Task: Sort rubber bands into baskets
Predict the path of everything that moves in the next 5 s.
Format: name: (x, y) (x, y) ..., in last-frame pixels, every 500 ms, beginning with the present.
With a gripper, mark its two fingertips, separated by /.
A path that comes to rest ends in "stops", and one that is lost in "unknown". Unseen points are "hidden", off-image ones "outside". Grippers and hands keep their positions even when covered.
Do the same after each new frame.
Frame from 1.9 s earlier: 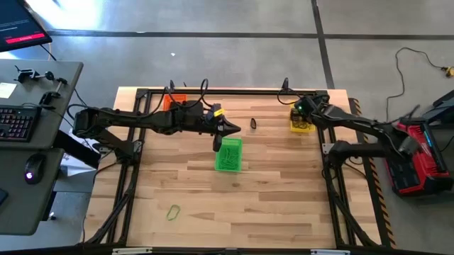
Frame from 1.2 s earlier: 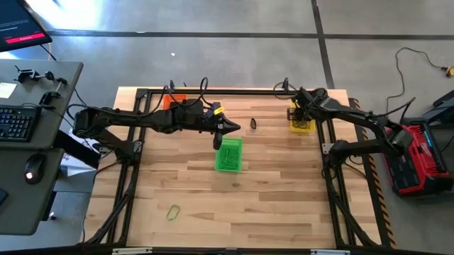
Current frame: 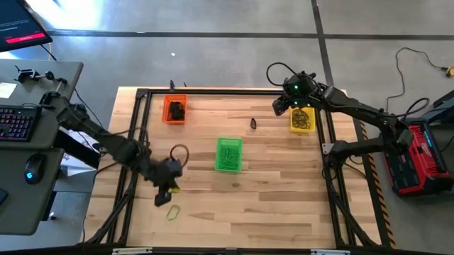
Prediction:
robot's left gripper: (180, 190)/(180, 190) (177, 215)/(177, 215) (176, 218)/(177, 220) (171, 219)/(173, 223) (172, 219)/(172, 219) (180, 208)/(180, 209) (176, 214)/(177, 220) (170, 218)/(170, 223) (173, 219)/(173, 220) (193, 199)/(193, 199) (226, 152)/(226, 152)
robot's right gripper: (275, 101)/(281, 98) (270, 108)/(276, 103) (269, 113)/(274, 107) (270, 113)/(274, 107) (270, 113)/(274, 107) (270, 113)/(274, 107) (270, 114)/(274, 108) (270, 114)/(274, 108) (270, 114)/(274, 108) (271, 114)/(275, 108) (275, 110)/(277, 105)

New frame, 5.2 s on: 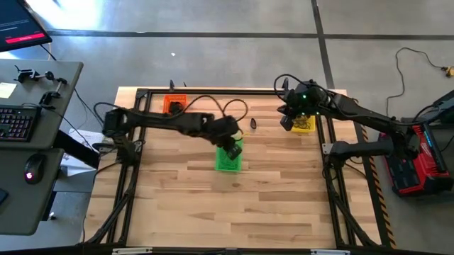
robot's left gripper: (235, 146)/(235, 146) (236, 153)/(236, 153) (235, 154)/(235, 154) (238, 140)/(241, 144) (249, 119)/(255, 125) (250, 120)/(259, 126) (248, 119)/(258, 123) (248, 120)/(257, 124) (252, 124)/(255, 126) (256, 123)/(257, 124) (254, 123)/(257, 129)
robot's right gripper: (277, 110)/(278, 110) (280, 110)/(280, 110) (280, 110)/(280, 110) (281, 110)/(281, 110) (292, 104)/(292, 104) (298, 105)/(298, 105) stops

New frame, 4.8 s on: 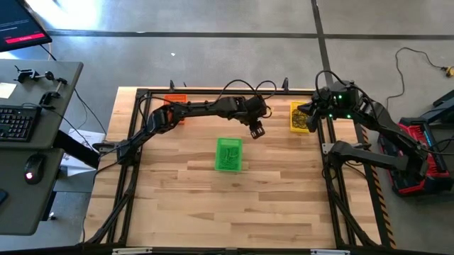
black rubber band: hidden hidden hidden hidden hidden hidden hidden hidden (263, 123) (228, 124) (196, 117)
robot's left gripper: (256, 120)/(259, 125) (253, 124)/(255, 129) (255, 125)/(257, 129) (254, 130)/(255, 132) (262, 123)/(262, 123) (260, 117)/(260, 117) (259, 115)/(259, 115) (275, 120)/(275, 120) (267, 128)/(267, 128) (232, 131)/(232, 131) (201, 122)/(201, 122)
robot's right gripper: (297, 108)/(297, 108) (297, 108)/(297, 108) (297, 108)/(297, 108) (297, 108)/(297, 108) (297, 108)/(297, 108) (296, 108)/(296, 108) (295, 106)/(295, 106) (294, 106)/(294, 106) (293, 111)/(293, 111) (273, 122)/(273, 122) (257, 118)/(257, 118)

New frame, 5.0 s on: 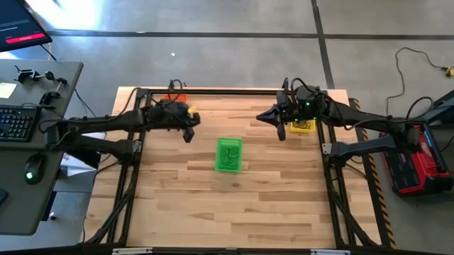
black rubber band: (196, 117) hidden hidden hidden hidden hidden hidden (177, 109) stops
robot's left gripper: (201, 122)/(201, 122) (180, 112)/(180, 112) (177, 114)/(177, 114) (176, 110)/(179, 112) (179, 103)/(182, 105) (191, 106)/(191, 106) (186, 112)/(186, 112) (185, 118)/(185, 118) (184, 122)/(184, 122) (178, 124)/(178, 124) (176, 127)/(176, 127)
robot's right gripper: (257, 118)/(257, 118) (251, 116)/(251, 116) (250, 113)/(250, 113) (250, 113)/(250, 113) (252, 113)/(252, 113) (251, 115)/(251, 115) (252, 119)/(252, 119) (251, 126)/(251, 126) (272, 129)/(272, 129) (282, 133)/(282, 133) (286, 133)/(286, 133)

